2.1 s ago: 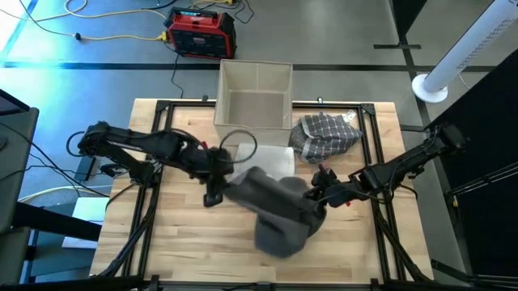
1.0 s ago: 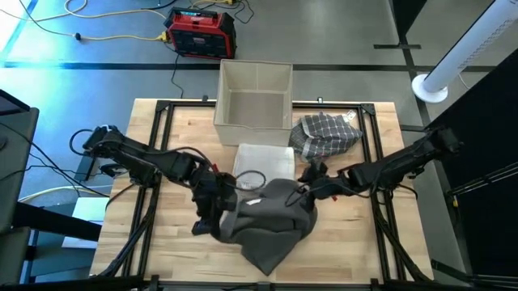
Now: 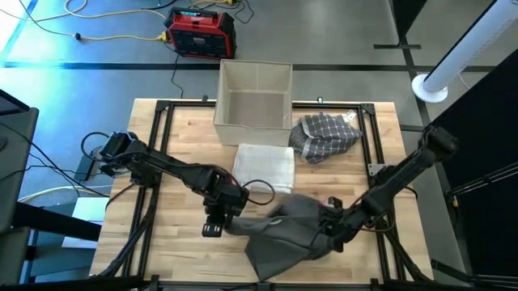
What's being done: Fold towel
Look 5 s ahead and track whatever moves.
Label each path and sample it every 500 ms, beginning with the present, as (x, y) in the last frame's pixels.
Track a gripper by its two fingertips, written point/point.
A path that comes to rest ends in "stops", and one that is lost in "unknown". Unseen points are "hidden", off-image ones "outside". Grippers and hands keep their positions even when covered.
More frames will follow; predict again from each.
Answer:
dark gray towel: (284, 234) (284, 234) (284, 234) (284, 236) (285, 238) (284, 241) (285, 244) (284, 243) (284, 243) (271, 228) (263, 205)
left gripper: (229, 227)/(231, 226) (229, 227)/(231, 226) (229, 227)/(231, 226) (229, 227)/(231, 226) (230, 227)/(231, 226) (230, 227)/(231, 226) (230, 227)/(232, 226) (230, 228)/(232, 226) (229, 227)/(231, 225) (214, 203)/(215, 201) (204, 173)/(205, 171)
right gripper: (319, 232)/(316, 223) (316, 219)/(314, 205) (310, 218)/(309, 202) (309, 221)/(308, 206) (311, 221)/(308, 205) (312, 225)/(310, 212) (315, 227)/(313, 223) (314, 225)/(313, 222) (315, 223)/(314, 221) (317, 205)/(317, 202) (324, 176)/(324, 174)

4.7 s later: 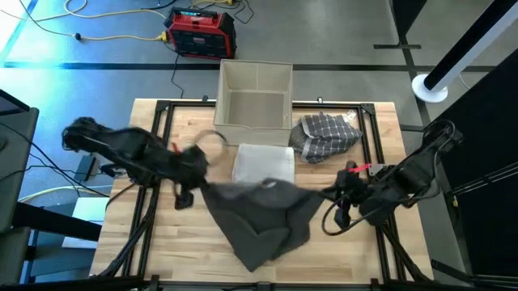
dark gray towel: (263, 218) (264, 196) (263, 174) (265, 169) (283, 221) (285, 209) (279, 179) (275, 180) (274, 233) (280, 243) (282, 217)
left gripper: (206, 188)/(206, 187) (203, 162)/(203, 160) (188, 142)/(188, 140) (154, 143)/(154, 141) (118, 191)/(118, 189) (173, 154)/(173, 152) (193, 142)/(193, 140) (153, 166)/(153, 165) (108, 218)/(108, 217) (141, 209)/(141, 207) (210, 165)/(210, 163)
right gripper: (319, 194)/(319, 192) (328, 165)/(328, 162) (349, 147)/(349, 144) (392, 158)/(392, 156) (452, 221)/(452, 218) (394, 160)/(394, 158) (373, 142)/(373, 140) (406, 182)/(406, 180) (453, 245)/(453, 243) (426, 207)/(426, 205) (365, 142)/(365, 140)

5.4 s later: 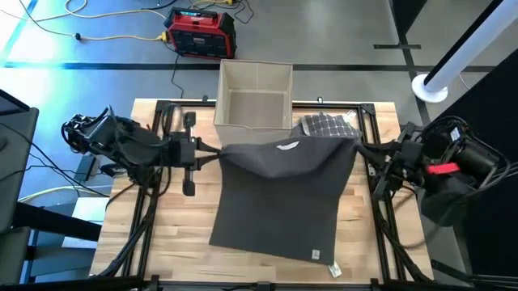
dark gray towel: (283, 196) (278, 208) (277, 208) (277, 206) (277, 205) (277, 209) (277, 210) (277, 211) (276, 215) (275, 226) (274, 233)
folded white towel: hidden (264, 168) (264, 168) (264, 168) (264, 168) (264, 168) (264, 168) (264, 168) (263, 171) (260, 179) (259, 184)
left gripper: (223, 154)/(223, 152) (227, 170)/(227, 168) (232, 170)/(232, 168) (236, 166)/(236, 165) (238, 170)/(238, 169) (233, 206)/(233, 204) (231, 218)/(231, 217) (225, 225)/(225, 223) (219, 232)/(219, 230) (219, 239)/(219, 237) (221, 237)/(221, 232)
right gripper: (355, 146)/(355, 144) (340, 162)/(340, 160) (337, 170)/(337, 168) (337, 175)/(337, 173) (336, 183)/(336, 182) (332, 207)/(332, 205) (327, 223)/(327, 220) (328, 226)/(328, 224) (328, 229)/(328, 226) (327, 233)/(327, 230) (326, 228)/(325, 223)

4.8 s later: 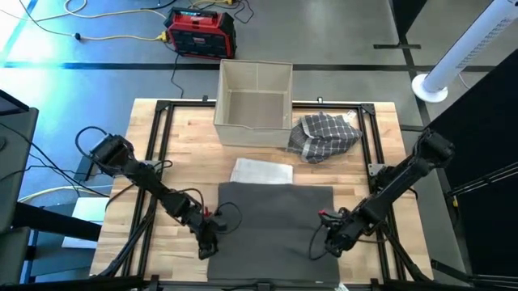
dark gray towel: (274, 233) (274, 233) (274, 233) (275, 233) (275, 233) (274, 232) (274, 232) (272, 222) (271, 227) (273, 230) (274, 232)
folded white towel: (259, 184) (260, 184) (261, 184) (261, 184) (261, 184) (261, 184) (261, 184) (260, 176) stops
left gripper: (219, 243)/(219, 242) (224, 228)/(223, 218) (228, 214)/(227, 198) (225, 206)/(227, 189) (224, 195)/(226, 182) (224, 190)/(226, 182) (224, 184)/(225, 181) (220, 185)/(221, 183) (216, 214)/(217, 212) (215, 240)/(216, 238) (212, 246)/(214, 243)
right gripper: (326, 236)/(326, 233) (325, 217)/(324, 208) (325, 201)/(323, 189) (326, 197)/(325, 192) (326, 195)/(325, 192) (326, 195)/(325, 192) (325, 194)/(325, 192) (326, 193)/(326, 190) (328, 218)/(328, 215) (327, 239)/(327, 237) (330, 243)/(329, 239)

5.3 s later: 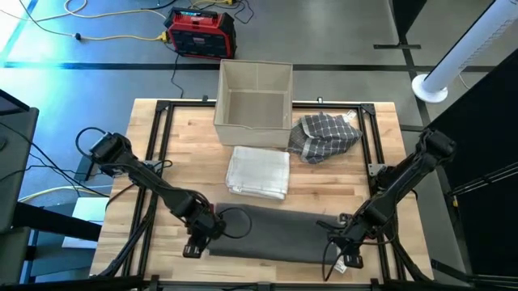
dark gray towel: (274, 234) (275, 233) (277, 231) (279, 229) (281, 226) (282, 224) (274, 221) (266, 219) (260, 217) stops
left gripper: (210, 250)/(214, 245) (220, 239)/(227, 225) (223, 235)/(226, 232) (223, 237)/(225, 234) (222, 239)/(224, 236) (222, 241)/(223, 238) (226, 237)/(227, 235) (230, 233)/(231, 231) (231, 230)/(231, 225) (226, 227)/(227, 217) (222, 224)/(222, 208)
right gripper: (331, 246)/(329, 241) (326, 233)/(321, 219) (316, 228)/(312, 217) (318, 221)/(316, 213) (321, 215)/(319, 209) (323, 209)/(322, 205) (297, 207)/(297, 204) (271, 205)/(271, 202) (255, 205)/(255, 201) (253, 208)/(253, 201) (251, 212)/(250, 200)

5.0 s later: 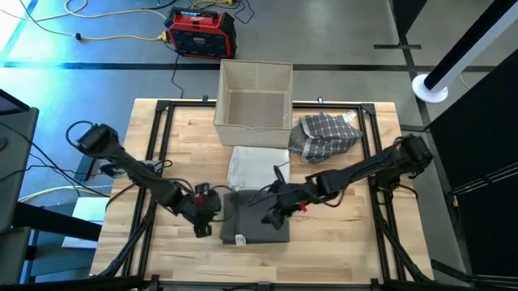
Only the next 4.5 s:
dark gray towel: (256, 217) (256, 217) (235, 229) (221, 209) (209, 184) (199, 168) (200, 176) (203, 173) stops
left gripper: (222, 224)/(222, 208) (252, 210)/(250, 203) (233, 227)/(232, 224) (227, 210)/(227, 207) (224, 187)/(224, 184) (221, 173)/(221, 171) (222, 182)/(222, 180) (225, 180)/(225, 176) (221, 181)/(222, 170) (221, 195)/(221, 181)
right gripper: (251, 212)/(250, 200) (283, 199)/(282, 184) (306, 185)/(305, 165) (310, 181)/(308, 161) (311, 180)/(308, 160) (312, 178)/(308, 158) (312, 178)/(308, 158) (312, 176)/(309, 157) (310, 169)/(311, 152) (306, 146)/(313, 127)

